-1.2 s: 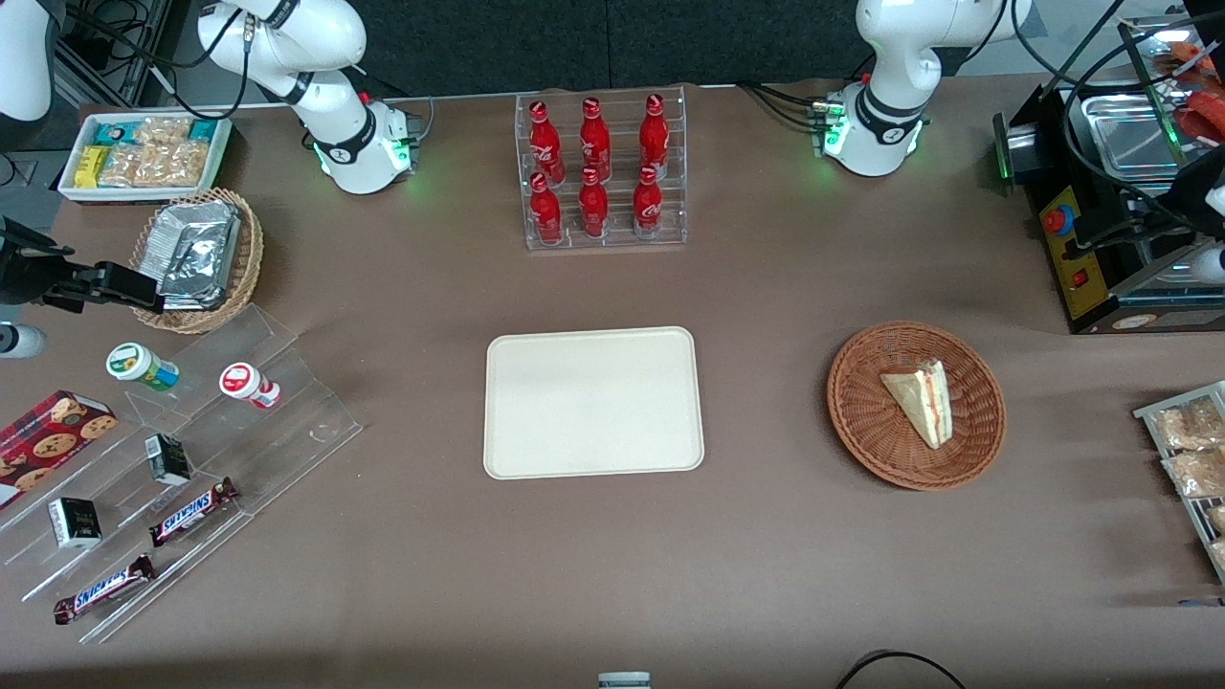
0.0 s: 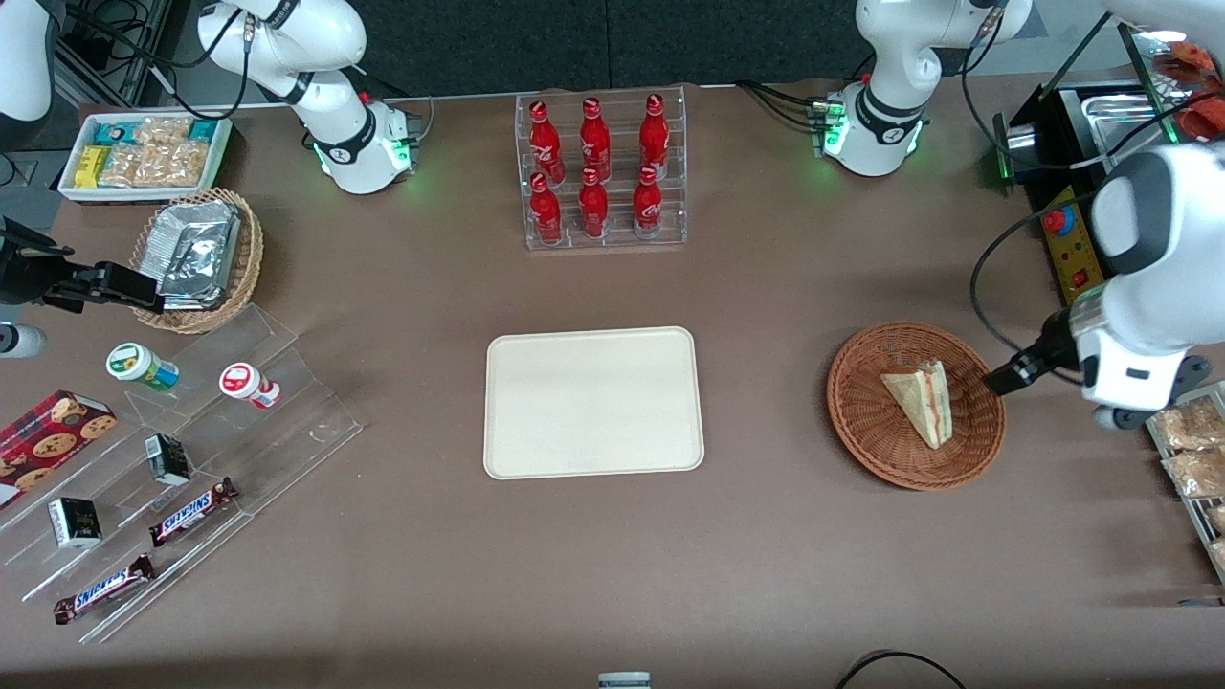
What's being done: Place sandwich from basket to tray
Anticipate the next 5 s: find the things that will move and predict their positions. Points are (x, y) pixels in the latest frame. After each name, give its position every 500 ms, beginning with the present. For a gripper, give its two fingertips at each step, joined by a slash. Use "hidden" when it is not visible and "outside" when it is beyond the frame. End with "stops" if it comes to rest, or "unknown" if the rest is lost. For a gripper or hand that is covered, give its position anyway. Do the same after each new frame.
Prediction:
wrapped triangular sandwich: (925, 400) (925, 400) (925, 400) (926, 399) (945, 376) (962, 319) (876, 302) (730, 339) (646, 384) (626, 382) (618, 384)
gripper: (990, 381)/(1040, 346) (945, 404)/(984, 371) (915, 400)/(954, 370) (909, 396)/(936, 375) (936, 371)/(949, 362) (998, 286)/(1010, 280) (858, 270)/(870, 265) (710, 302)/(721, 298) (631, 360)/(641, 357) (616, 364)/(626, 362) (613, 366)/(622, 365)

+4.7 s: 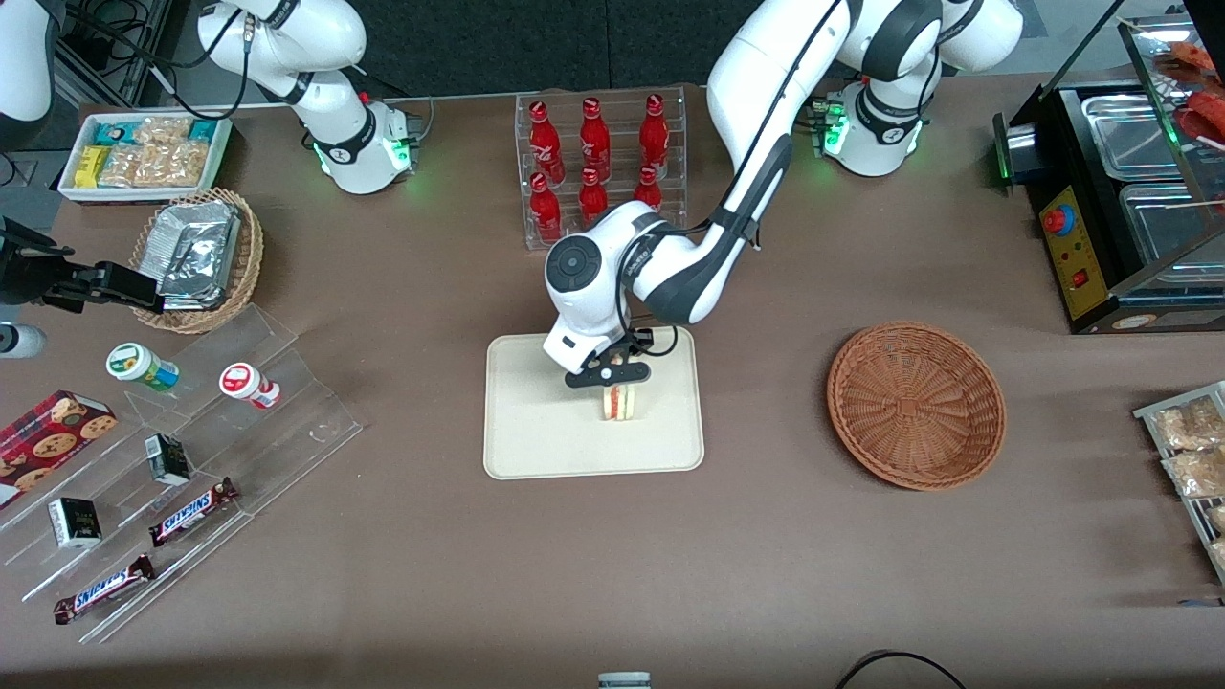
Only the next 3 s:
gripper: (616, 362)/(625, 361) (611, 369)/(625, 367) (597, 366)/(652, 356) (703, 310)/(770, 285) (933, 273)/(1009, 245) (1067, 222)/(1147, 207) (1071, 190)/(1149, 181)

